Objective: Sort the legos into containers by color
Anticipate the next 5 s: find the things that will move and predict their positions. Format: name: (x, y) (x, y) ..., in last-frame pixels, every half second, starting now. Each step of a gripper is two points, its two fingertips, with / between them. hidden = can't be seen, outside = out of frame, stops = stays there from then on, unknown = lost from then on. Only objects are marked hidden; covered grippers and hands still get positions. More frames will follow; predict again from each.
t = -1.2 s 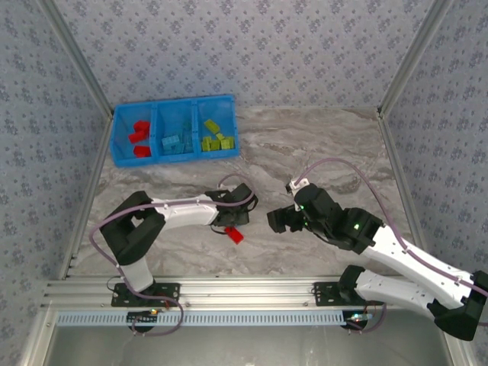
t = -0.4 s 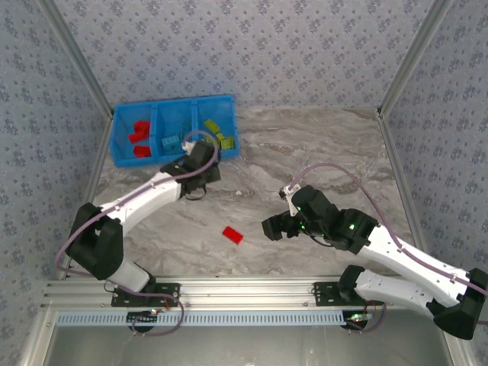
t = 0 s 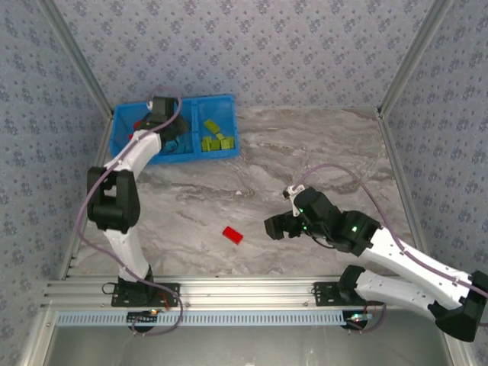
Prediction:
red lego brick: (233, 235) (233, 235) (233, 235) (233, 235) (232, 236) (226, 236) hidden hidden hidden hidden (138, 140)
robot's left gripper: (174, 129)/(182, 125) (170, 134)/(186, 126) (202, 214)/(221, 206) (222, 246)/(240, 232) (224, 241)/(233, 234) (213, 222)/(219, 217) (135, 146)/(139, 140) (123, 139)/(126, 133) (129, 147)/(138, 133) (149, 158)/(173, 147) (137, 189)/(165, 185)
robot's right gripper: (268, 222)/(292, 213) (273, 219)/(298, 212) (277, 210)/(304, 206) (279, 211)/(306, 208) (283, 212)/(311, 210) (266, 229)/(289, 219) (268, 215)/(294, 207) (278, 214)/(304, 207) (279, 213)/(306, 207) (326, 179)/(356, 186) (334, 179)/(360, 184)

